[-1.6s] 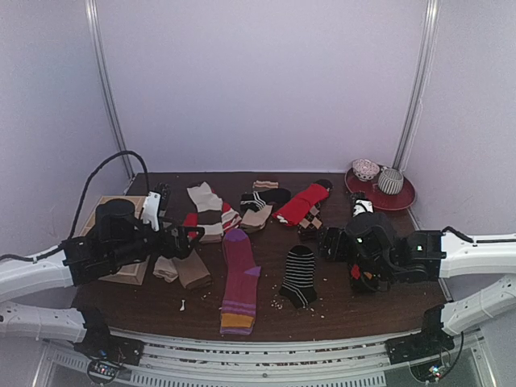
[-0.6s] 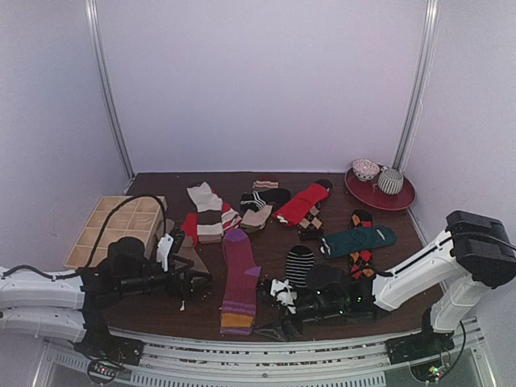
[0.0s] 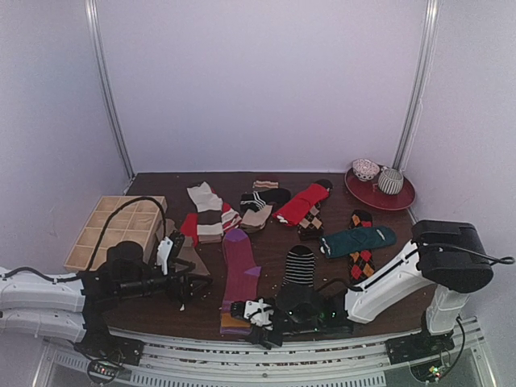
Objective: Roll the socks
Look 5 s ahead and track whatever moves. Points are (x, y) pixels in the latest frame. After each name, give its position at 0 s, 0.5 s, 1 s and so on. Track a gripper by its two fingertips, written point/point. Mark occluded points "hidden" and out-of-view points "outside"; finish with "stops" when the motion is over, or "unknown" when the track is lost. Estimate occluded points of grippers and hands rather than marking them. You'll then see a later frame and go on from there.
purple and maroon socks: (240, 283) (241, 280) (241, 276) (242, 276) stops
left gripper: (213, 281)/(195, 265) (218, 295)/(204, 277) (223, 309)/(212, 289) (241, 317)/(231, 297) (244, 316)/(237, 304) (248, 314)/(242, 307) (252, 312)/(247, 307) (252, 314)/(246, 309) (243, 317)/(238, 307) (229, 320)/(224, 302) (243, 315)/(236, 300)
right gripper: (244, 340)/(244, 316) (243, 328)/(248, 317) (243, 316)/(252, 318) (244, 314)/(253, 316) (245, 315)/(254, 317) (254, 319)/(258, 310) (268, 325)/(264, 302) (267, 320)/(260, 306) (259, 313)/(256, 307) (249, 305)/(256, 307) (248, 305)/(256, 307)

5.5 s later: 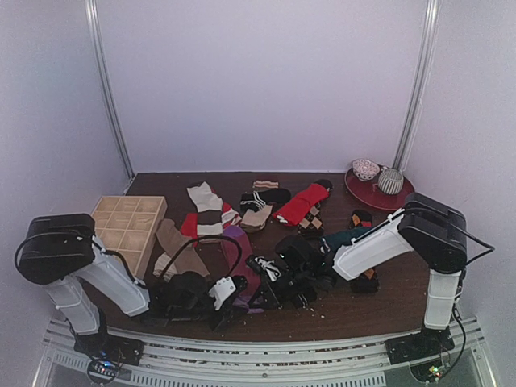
left gripper: (248, 310)/(242, 305) (249, 307)/(244, 302) (251, 304)/(246, 300) (251, 304)/(246, 299) (250, 305)/(245, 300) (248, 306)/(244, 301) (226, 310)/(218, 294) (224, 323)/(225, 301) (244, 317)/(240, 304) (245, 317)/(241, 306) (244, 316)/(240, 310)
right gripper: (249, 305)/(256, 307) (263, 315)/(263, 307) (276, 326)/(270, 306) (270, 321)/(264, 302) (260, 316)/(254, 300) (258, 313)/(253, 298) (248, 304)/(251, 298) (246, 304)/(251, 301) (249, 311)/(255, 307) (250, 312)/(256, 308) (258, 315)/(261, 305)

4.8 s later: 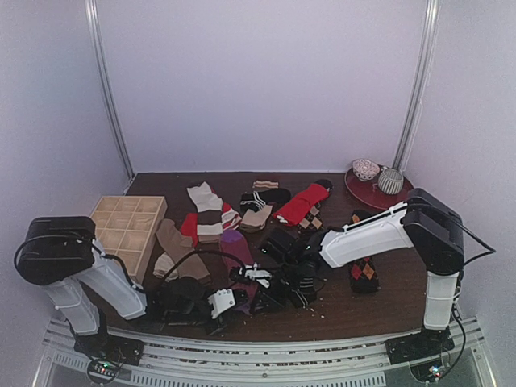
left gripper: (245, 315)/(242, 309) (241, 317)/(237, 312) (244, 320)/(239, 315) (244, 322)/(239, 317) (239, 326)/(233, 318) (232, 321)/(225, 304) (238, 319)/(233, 304) (243, 315)/(238, 307) stops
right gripper: (251, 312)/(256, 309) (275, 321)/(271, 297) (269, 320)/(265, 300) (259, 319)/(257, 306) (248, 314)/(254, 311) (244, 311)/(252, 311) (245, 313)/(253, 312) (250, 316)/(256, 310) (268, 323)/(266, 300) (260, 325)/(253, 296) (254, 324)/(250, 302)

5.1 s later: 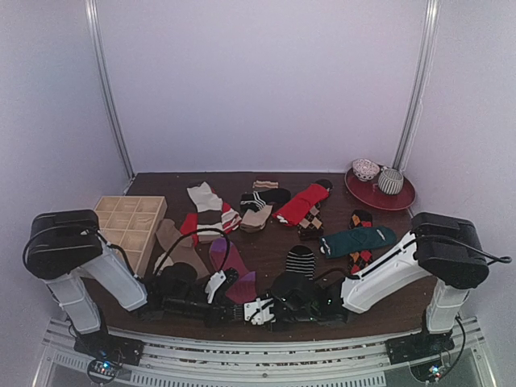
left gripper: (242, 314)/(238, 309) (232, 315)/(227, 305) (222, 318)/(217, 300) (237, 311)/(231, 295) (233, 320)/(229, 302) (230, 324)/(227, 308) (240, 318)/(235, 309) (238, 316)/(233, 312) (239, 318)/(234, 313) (237, 319)/(232, 314) (229, 317)/(223, 307)
right gripper: (253, 324)/(250, 302) (244, 314)/(245, 306) (240, 310)/(247, 309) (243, 316)/(251, 313) (244, 317)/(252, 314) (244, 317)/(252, 314) (247, 317)/(255, 313) (269, 325)/(265, 298) (257, 326)/(252, 297) (246, 321)/(244, 305) (239, 311)/(247, 309)

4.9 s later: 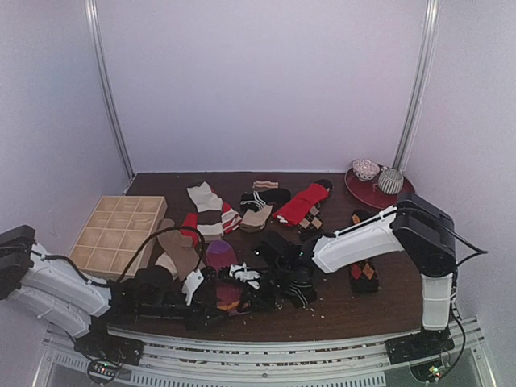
purple and maroon socks: (226, 279) (230, 285) (233, 288) (234, 288) (233, 288) (232, 290) (232, 291) (229, 288) (230, 289) (232, 291) (233, 292)
left gripper: (229, 315)/(222, 306) (229, 324)/(225, 309) (232, 326)/(229, 310) (236, 322)/(232, 313) (235, 320)/(231, 315) (236, 322)/(232, 318) (237, 324)/(233, 320) (236, 327)/(226, 316) (232, 327)/(220, 307) (237, 322)/(229, 307) (240, 320)/(234, 315)
right gripper: (238, 309)/(245, 307) (243, 316)/(251, 313) (245, 319)/(254, 316) (247, 321)/(256, 317) (262, 324)/(261, 305) (251, 324)/(249, 303) (249, 325)/(247, 308) (240, 322)/(246, 316) (241, 320)/(249, 318) stops

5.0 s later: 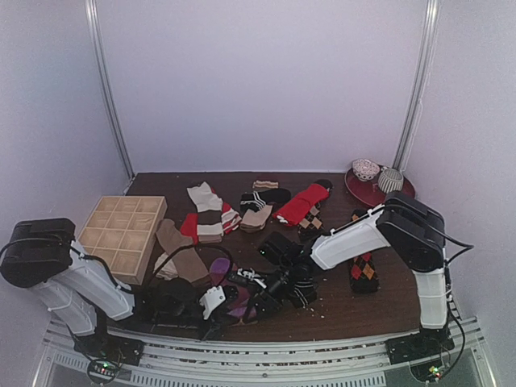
left gripper: (239, 320)/(234, 314) (247, 321)/(242, 317) (250, 323)/(245, 318) (247, 326)/(240, 318) (244, 329)/(235, 314) (241, 331)/(230, 310) (242, 326)/(234, 311) (243, 320)/(237, 313) (237, 322)/(232, 318) (238, 325)/(233, 321) (234, 331)/(228, 324)
right gripper: (244, 321)/(252, 318) (263, 323)/(261, 307) (261, 327)/(257, 310) (253, 321)/(254, 311) (250, 318)/(255, 313) (248, 317)/(256, 315) (250, 316)/(259, 315) (253, 316)/(261, 314) (260, 323)/(258, 304) (254, 330)/(250, 310) (249, 328)/(248, 314)

